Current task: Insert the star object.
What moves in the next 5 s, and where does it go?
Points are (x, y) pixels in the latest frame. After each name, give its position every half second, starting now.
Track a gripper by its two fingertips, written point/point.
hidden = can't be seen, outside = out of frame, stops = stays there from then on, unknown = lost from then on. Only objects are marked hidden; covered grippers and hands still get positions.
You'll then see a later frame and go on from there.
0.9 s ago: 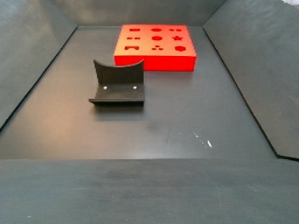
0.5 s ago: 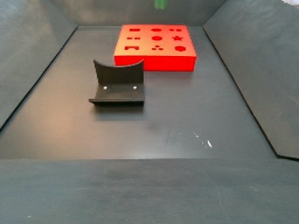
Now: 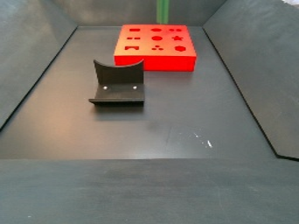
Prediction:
green star peg: (163, 0) (170, 8) (173, 7) (176, 6) (177, 9) (178, 11) (179, 13) stops

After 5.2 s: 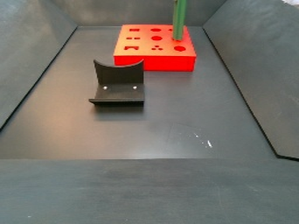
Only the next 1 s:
robot gripper: (176, 1)/(188, 0) (175, 3)/(188, 0) (175, 11)/(189, 8)

